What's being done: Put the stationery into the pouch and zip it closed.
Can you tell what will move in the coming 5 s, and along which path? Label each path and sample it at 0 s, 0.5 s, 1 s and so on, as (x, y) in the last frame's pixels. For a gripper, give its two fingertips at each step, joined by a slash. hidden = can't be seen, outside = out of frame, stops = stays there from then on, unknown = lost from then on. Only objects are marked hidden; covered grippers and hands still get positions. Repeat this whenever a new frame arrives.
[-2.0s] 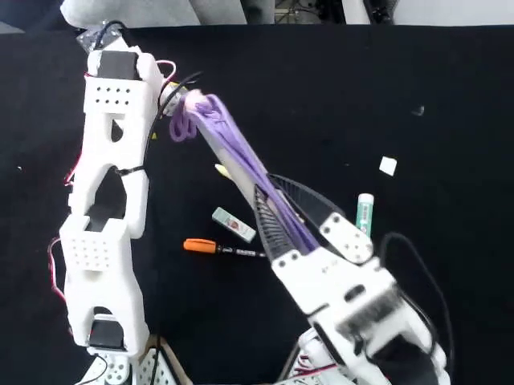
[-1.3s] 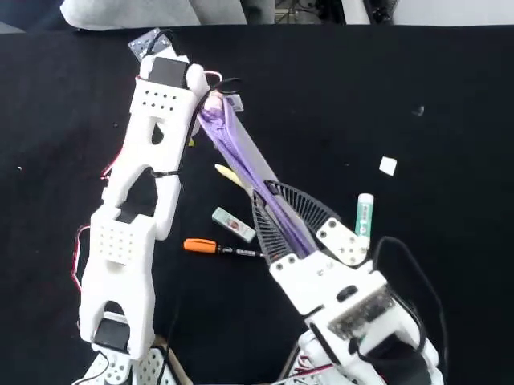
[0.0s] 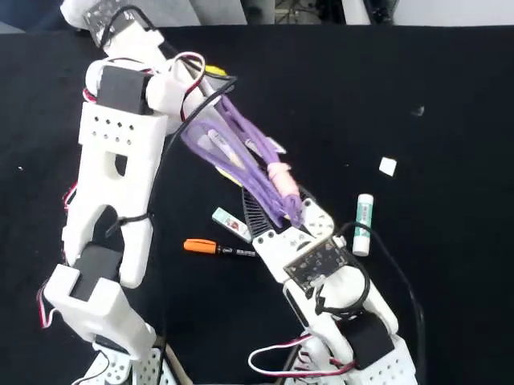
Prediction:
purple mesh zipper pouch: (245, 173) (241, 173) (247, 184) (291, 166) (304, 165) (345, 155) (358, 154) stops
left gripper: (227, 90)/(218, 98) (195, 83)/(187, 93) (146, 88)/(138, 95) (122, 79)/(107, 96) (139, 95)/(119, 111) (213, 234)/(199, 197) (207, 303)/(213, 257) (210, 292)/(214, 252) (207, 282)/(212, 244) (210, 278)/(214, 244) (213, 274)/(217, 244)
right gripper: (243, 184)/(258, 173) (250, 186)/(263, 180) (255, 197)/(269, 188) (294, 182)/(312, 173) (307, 179)/(325, 173) (342, 171)/(362, 167) (356, 169)/(374, 167) stops

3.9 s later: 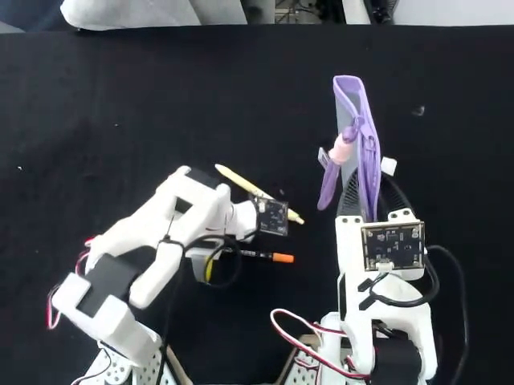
purple mesh zipper pouch: (358, 154) (358, 154) (358, 154) (358, 154) (358, 154) (358, 154) (346, 159) (288, 172) (258, 181) (249, 189) (241, 197)
orange and black marker: (239, 251) (239, 251) (240, 252) (241, 251) (242, 245) (232, 232) (184, 137) (111, 51) (87, 59) (100, 67) (113, 74)
left gripper: (206, 282)/(211, 244) (209, 279)/(214, 244) (212, 275)/(217, 244) (214, 277)/(218, 243) (221, 256)/(222, 239) (215, 239)/(216, 227) (187, 157)/(177, 145) (136, 78)/(118, 82) (125, 75)/(111, 86) (140, 83)/(124, 94) (154, 90)/(137, 102)
right gripper: (356, 169)/(374, 167) (356, 169)/(374, 167) (356, 169)/(374, 167) (356, 169)/(374, 167) (356, 169)/(374, 167) (356, 169)/(374, 167) (346, 170)/(364, 168) (294, 179)/(312, 175) (266, 192)/(283, 185) (257, 199)/(273, 192) (248, 207)/(262, 198)

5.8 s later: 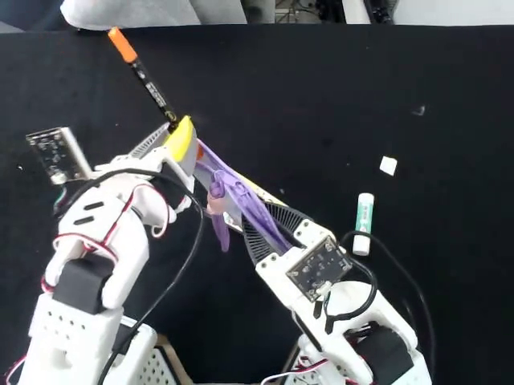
orange and black marker: (157, 94) (166, 101) (176, 108) (174, 116) (166, 122) (160, 126) (158, 128) (158, 128) (158, 129) (156, 131) (155, 132)
left gripper: (188, 115)/(171, 122) (198, 120)/(175, 124) (208, 124)/(180, 126) (215, 139)/(207, 137) (222, 171)/(198, 162) (202, 178)/(165, 173) (146, 137)/(111, 148) (125, 96)/(100, 119) (136, 85)/(119, 114) (135, 88)/(120, 113) (134, 90)/(121, 113)

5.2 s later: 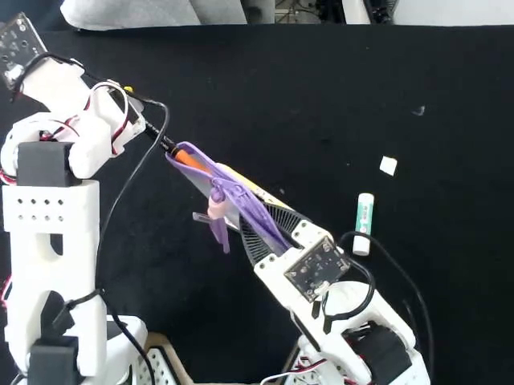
orange and black marker: (154, 133) (156, 133) (157, 133) (158, 133) (157, 134) (157, 134) (157, 134) (157, 134) (155, 139) (160, 145) (182, 153)
left gripper: (133, 91)/(121, 112) (140, 90)/(126, 116) (148, 88)/(131, 120) (152, 87)/(134, 122) (144, 90)/(128, 120) (135, 92)/(122, 118) (134, 91)/(119, 117) (131, 91)/(114, 117) (126, 99)/(112, 121) (132, 109)/(121, 125) (161, 115)/(146, 129)

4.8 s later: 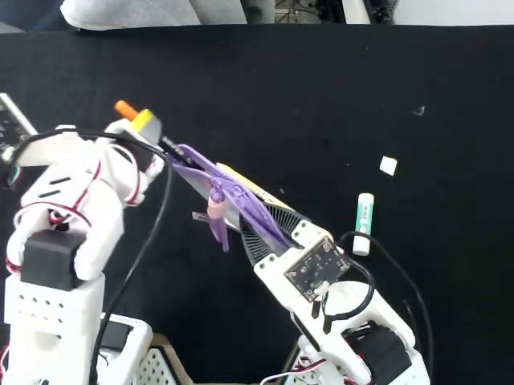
purple mesh zipper pouch: (231, 204) (235, 203) (238, 202) (245, 201) (286, 193) (311, 171) (318, 172) (345, 165) (353, 163) stops
orange and black marker: (172, 148) (196, 160) (218, 175) (237, 194) (273, 196) (309, 184) (316, 187) (342, 184) (347, 183) stops
left gripper: (149, 111)/(135, 127) (179, 121)/(162, 132) (201, 129)/(177, 136) (190, 125)/(146, 137) (175, 140)/(136, 153) (213, 195)/(187, 190) (214, 243)/(211, 211) (213, 244)/(215, 212) (225, 242)/(228, 210) (241, 248)/(242, 213) (238, 231)/(241, 211)
right gripper: (240, 213)/(254, 203) (241, 212)/(254, 202) (241, 212)/(255, 202) (249, 207)/(263, 198) (286, 188)/(303, 183) (313, 184)/(332, 178) (320, 183)/(338, 179) (345, 180)/(363, 177) (351, 177)/(370, 176) stops

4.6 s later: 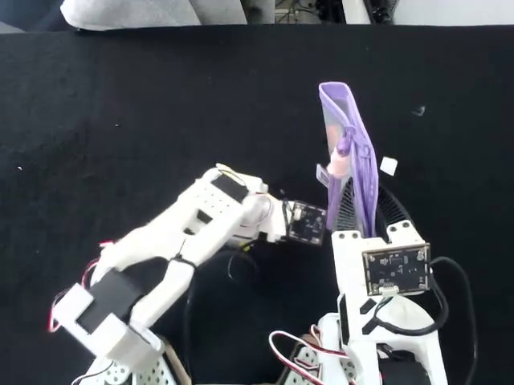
purple mesh zipper pouch: (353, 163) (353, 163) (353, 163) (342, 168) (316, 184) (286, 203) (267, 216) (268, 218) stops
mint green eraser: hidden hidden hidden hidden hidden hidden (150, 108) (182, 136) (188, 144) stops
left gripper: (243, 250)/(243, 213) (237, 226)/(241, 211) (226, 193)/(230, 177) (214, 89)/(202, 90) (188, 73)/(171, 80) (158, 79)/(141, 90) (157, 97)/(140, 112) (190, 124)/(172, 139) (198, 131)/(178, 145) (197, 133)/(176, 146) (197, 135)/(174, 147)
right gripper: (351, 177)/(370, 176) (351, 177)/(370, 176) (351, 177)/(370, 176) (342, 182)/(360, 180) (318, 200)/(335, 193) (291, 221)/(307, 208) (274, 235)/(289, 218) (273, 237)/(287, 219) stops

